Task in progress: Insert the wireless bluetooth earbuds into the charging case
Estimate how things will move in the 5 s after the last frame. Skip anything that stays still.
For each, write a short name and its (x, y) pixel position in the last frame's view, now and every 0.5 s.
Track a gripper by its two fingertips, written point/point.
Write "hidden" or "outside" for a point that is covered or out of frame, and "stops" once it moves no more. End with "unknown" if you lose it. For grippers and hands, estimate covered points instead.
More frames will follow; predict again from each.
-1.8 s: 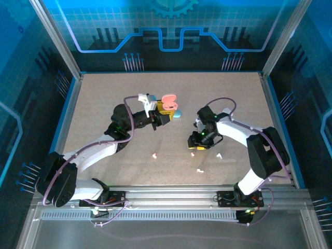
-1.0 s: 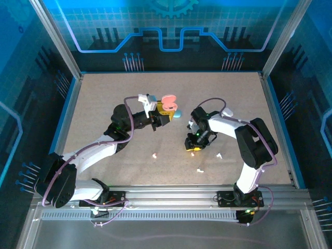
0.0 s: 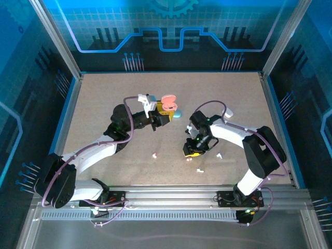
pink earbud: (189, 159) (189, 160) (189, 162) hidden hidden hidden (179, 165) stops
robot's right gripper: (186, 155)/(191, 155) (184, 155)/(190, 155) (186, 163)/(191, 163) (187, 161)/(193, 161) (186, 161)/(191, 161) (182, 162)/(186, 162) (176, 164)/(180, 163) (176, 162)/(181, 161) (174, 164)/(179, 163) (176, 168)/(182, 166) (178, 165)/(182, 163)

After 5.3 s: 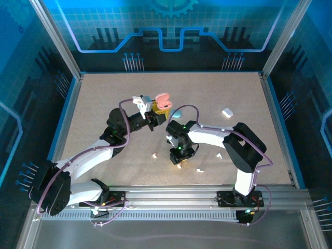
pink charging case: (163, 101) (163, 101) (163, 101) (163, 101) (163, 101) (163, 102) (160, 100) (161, 102) (164, 105) (158, 103) (146, 98)
pink earbud: (179, 167) (179, 167) (179, 167) (179, 166) (179, 166) (179, 166) (182, 141) (180, 135) (171, 151) (164, 159) (159, 162)
robot's left gripper: (165, 104)/(169, 109) (165, 104)/(169, 109) (165, 104)/(169, 109) (165, 104)/(169, 109) (165, 104)/(169, 109) (164, 104)/(168, 109) (161, 102)/(165, 107) (164, 106)/(168, 111) (169, 111)/(172, 116) (159, 105)/(165, 109) (140, 97)/(147, 99)
robot's right gripper: (176, 163)/(181, 161) (177, 164)/(184, 163) (177, 166)/(183, 165) (174, 164)/(180, 163) (176, 164)/(180, 163) (177, 164)/(180, 163) (180, 138)/(183, 139) (183, 117)/(184, 118) (184, 113)/(185, 115) (182, 140)/(186, 141) (163, 157)/(168, 156)

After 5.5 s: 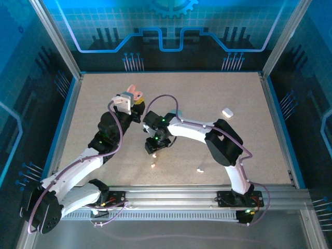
pink charging case: (134, 93) (134, 93) (134, 93) (134, 94) (134, 94) (135, 95) (145, 98) (160, 103) (170, 108) (177, 112) (177, 112)
pink earbud: (155, 156) (155, 156) (155, 156) (154, 156) (154, 156) (161, 156) (173, 140) (182, 118) (182, 115) stops
robot's left gripper: (134, 96)/(141, 98) (134, 96)/(141, 98) (134, 96)/(141, 98) (134, 96)/(141, 98) (134, 96)/(141, 98) (134, 97)/(141, 99) (144, 99)/(151, 102) (163, 107)/(167, 112) (176, 114)/(180, 120) (179, 114)/(182, 120) (179, 114)/(182, 120)
robot's right gripper: (150, 152)/(157, 149) (152, 155)/(158, 153) (152, 155)/(157, 154) (150, 155)/(155, 153) (151, 155)/(155, 154) (153, 156)/(156, 155) (174, 128)/(175, 129) (182, 113)/(182, 115) (183, 109)/(183, 110) stops

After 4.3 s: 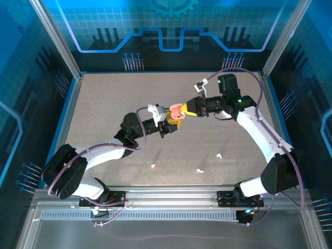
pink charging case: (177, 112) (177, 112) (177, 112) (177, 112) (177, 112) (177, 112) (173, 106) (144, 92) (137, 92) stops
pink earbud: (183, 113) (181, 113) (181, 114) (181, 113) (180, 113) (180, 113) (177, 108) (148, 94) (141, 94) stops
robot's left gripper: (179, 113)/(182, 120) (179, 113)/(182, 120) (179, 114)/(182, 120) (179, 113)/(182, 120) (179, 113)/(182, 120) (179, 113)/(182, 120) (174, 108)/(178, 114) (145, 94)/(151, 98) (138, 95)/(145, 98) stops
robot's right gripper: (182, 110)/(183, 111) (181, 110)/(183, 111) (181, 110)/(184, 112) (183, 108)/(188, 109) (181, 110)/(186, 111) (182, 111)/(187, 112) (190, 107)/(195, 107) (168, 148)/(174, 148) (146, 157)/(151, 153) (147, 164)/(151, 160) (153, 167)/(156, 163)

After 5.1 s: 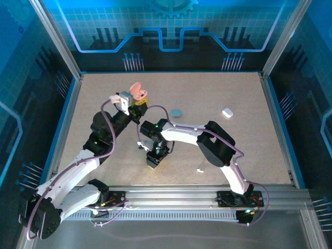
pink charging case: (138, 91) (139, 91) (139, 92) (142, 93) (158, 100) (177, 110) (182, 112) stops
pink earbud: hidden (156, 166) (156, 166) hidden (180, 127) (185, 112) (180, 114) hidden hidden hidden (181, 115)
pink earbud: (143, 93) (143, 93) (143, 93) (146, 95) (162, 102) (181, 113) (185, 115) hidden hidden hidden (186, 114)
robot's left gripper: (139, 94)/(146, 97) (139, 94)/(146, 97) (140, 94)/(146, 98) (141, 95)/(147, 98) (159, 102)/(164, 106) (179, 112)/(183, 117) (183, 112)/(187, 118) stops
robot's right gripper: (153, 167)/(157, 163) (151, 166)/(154, 161) (153, 167)/(155, 164) (160, 162)/(162, 160) (181, 120)/(183, 121) (184, 107)/(186, 108) (178, 110)/(180, 111) (178, 112)/(180, 112) (179, 112)/(182, 112) (179, 110)/(185, 110) (184, 108)/(186, 107)

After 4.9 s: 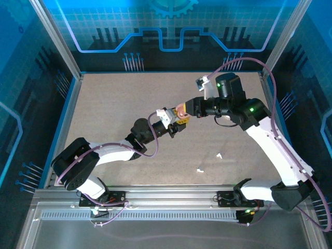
pink charging case: (183, 112) (184, 112) (184, 113) (185, 114) (184, 114) (183, 112) (184, 113) (187, 113) (184, 117) (177, 123) (174, 126)
robot's left gripper: (184, 111)/(188, 117) (185, 112)/(189, 118) (185, 112)/(189, 118) (187, 114)/(190, 121) (185, 112)/(189, 119) (185, 111)/(188, 118) (184, 109)/(188, 118) (175, 106)/(183, 117) (160, 100)/(173, 110) (151, 97)/(167, 103) (148, 99)/(166, 101)
robot's right gripper: (184, 107)/(187, 106) (180, 112)/(181, 112) (181, 110)/(186, 109) (182, 95)/(190, 95) (185, 110)/(192, 111) (183, 114)/(186, 117) (185, 112)/(186, 114) (191, 109)/(193, 111) (180, 122)/(182, 125) (173, 124)/(177, 127) (182, 119)/(189, 123)

